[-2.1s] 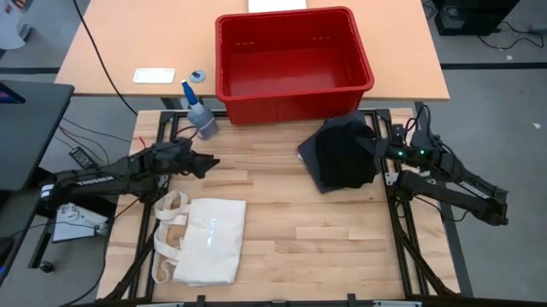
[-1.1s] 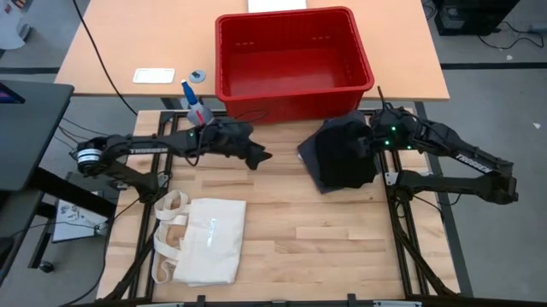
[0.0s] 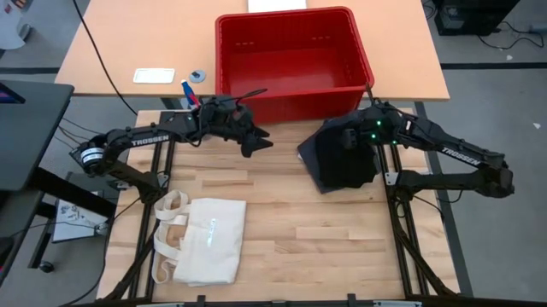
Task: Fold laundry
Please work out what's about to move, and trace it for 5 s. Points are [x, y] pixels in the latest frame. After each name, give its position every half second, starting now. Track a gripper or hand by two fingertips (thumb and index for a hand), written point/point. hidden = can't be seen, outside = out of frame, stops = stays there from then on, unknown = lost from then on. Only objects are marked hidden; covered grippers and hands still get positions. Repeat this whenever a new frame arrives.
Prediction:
robot's left gripper: [269, 135]/[272, 144] [282, 141]/[286, 148] [281, 138]/[285, 145] [293, 142]/[296, 147] [309, 136]/[313, 143] [304, 130]/[307, 136] [304, 135]/[305, 141] [303, 136]/[304, 142] [308, 157]/[310, 166] [315, 171]/[320, 173] [317, 169]/[325, 173]
robot's right gripper: [336, 138]/[346, 137] [336, 145]/[345, 140] [338, 144]/[352, 141] [353, 133]/[370, 128] [346, 140]/[362, 131] [346, 146]/[360, 140] [339, 132]/[352, 128] [354, 140]/[368, 136] [348, 137]/[362, 134] [341, 147]/[353, 143] [338, 154]/[349, 150]

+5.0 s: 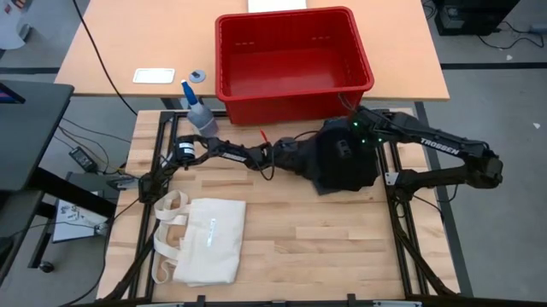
black folded garment: [347, 158] [347, 156] [345, 150] [338, 149] [336, 152] [337, 150] [329, 152] [323, 158] [322, 162] [320, 161] [316, 160]
robot's left gripper: [317, 169]/[325, 173] [333, 170]/[338, 172] [332, 146]/[332, 146] [321, 146]/[321, 146] [314, 149]/[314, 150] [315, 143]/[316, 143] [308, 148]/[309, 149] [302, 166]/[302, 168] [293, 156]/[295, 168] [314, 165]/[315, 180] [306, 162]/[311, 173]
robot's right gripper: [338, 154]/[349, 150] [335, 153]/[346, 150] [344, 146]/[352, 146] [337, 153]/[340, 159] [337, 175]/[345, 182] [334, 180]/[342, 183] [326, 169]/[329, 179] [331, 166]/[340, 174] [346, 145]/[362, 145] [337, 158]/[353, 155] [322, 161]/[335, 159]

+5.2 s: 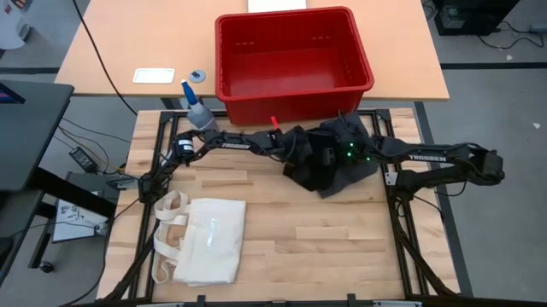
black folded garment: [315, 159] [314, 159] [314, 159] [314, 158] [321, 135] [294, 79] [278, 56] [286, 74] [290, 76] stops
human hand: outside outside outside outside outside outside [319, 262]/[332, 252] [315, 245]/[329, 236] [320, 243]/[339, 238] [332, 252]/[356, 250] outside
robot's left gripper: [308, 164]/[312, 175] [307, 165]/[311, 176] [307, 165]/[312, 176] [306, 165]/[309, 175] [293, 127]/[294, 141] [272, 110]/[276, 124] [262, 114]/[267, 128] [260, 116]/[265, 128] [255, 112]/[261, 124] [254, 107]/[260, 119] [281, 124]/[285, 137]
robot's right gripper: [315, 160]/[327, 160] [312, 161]/[322, 163] [311, 165]/[324, 164] [319, 159]/[321, 159] [327, 136]/[328, 135] [307, 70]/[308, 70] [282, 47]/[283, 47] [285, 72]/[286, 72] [290, 72]/[298, 79] [313, 64]/[327, 62] [335, 91]/[348, 86]

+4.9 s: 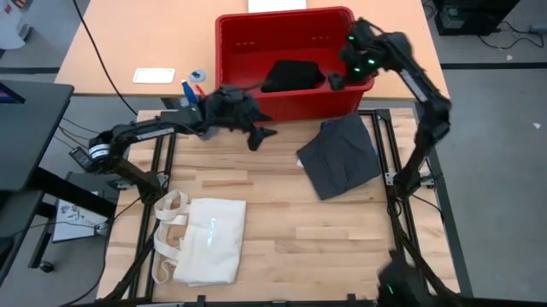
dark grey folded garment: [340, 156] [340, 156] [340, 157] [339, 157] [335, 159] [330, 162] [326, 165] [317, 154] [309, 143] [298, 120] [283, 79]
robot's left gripper: [271, 119]/[276, 132] [308, 141]/[310, 154] [310, 149]/[312, 163] [308, 148]/[311, 161] [305, 143]/[309, 154] [305, 142]/[309, 153] [307, 153]/[309, 165] [303, 149]/[307, 159] [295, 125]/[297, 135] [274, 93]/[277, 104] [245, 65]/[254, 75]
robot's right gripper: [331, 89]/[344, 84] [350, 118]/[363, 113] [354, 144]/[369, 140] [342, 151]/[356, 147] [334, 142]/[340, 143] [329, 155]/[337, 152] [326, 159]/[337, 150] [323, 164]/[325, 163] [320, 154]/[321, 154] [316, 95]/[316, 96] [293, 35]/[293, 36]

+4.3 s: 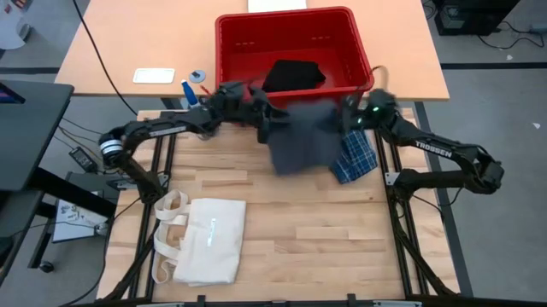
dark grey folded garment: [304, 136] [289, 96] [273, 55] [286, 71] stops
human hand: outside outside [315, 240]/[327, 232] [323, 241]/[339, 235] [332, 242]/[356, 240] [350, 248]/[380, 247] outside outside outside outside outside
robot's left gripper: [288, 115]/[290, 124] [254, 70]/[262, 82] [244, 64]/[253, 73] [239, 71]/[248, 81] [238, 78]/[246, 88] [246, 90]/[252, 100] [261, 101]/[266, 111] [289, 124]/[294, 133] [294, 124]/[298, 133] [304, 126]/[308, 135] [306, 135]/[310, 144]
robot's right gripper: [314, 127]/[314, 128] [304, 54]/[304, 55] [283, 24]/[283, 24] [290, 61]/[293, 64] [302, 60]/[311, 66] [325, 33]/[337, 36] [344, 69]/[356, 65] [348, 75]/[359, 68] [360, 88]/[371, 82] [358, 134]/[368, 132] [349, 135]/[365, 130]

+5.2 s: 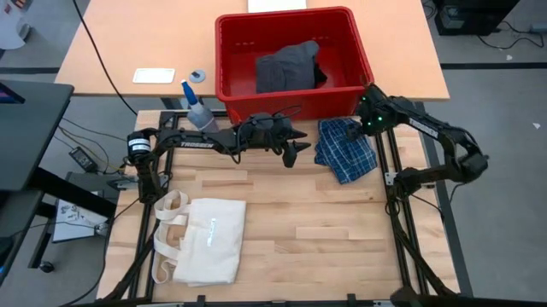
blue plaid shorts: [345, 149] [330, 159] [315, 169] [313, 169] [307, 170] [310, 171] [309, 171] [309, 171] [311, 170] [313, 170] [305, 171]
robot's left gripper: [306, 135]/[310, 144] [306, 135]/[309, 144] [308, 158]/[310, 167] [303, 161]/[307, 169] [300, 166]/[304, 173] stops
robot's right gripper: [347, 137]/[362, 133] [321, 158]/[333, 154] [323, 160]/[335, 156] [332, 175]/[343, 173] [314, 166]/[318, 169] [314, 159]/[322, 160] [301, 162]/[309, 163] [308, 164]/[313, 161] [303, 172]/[313, 167] [312, 158]/[321, 154] [299, 171]/[306, 170]

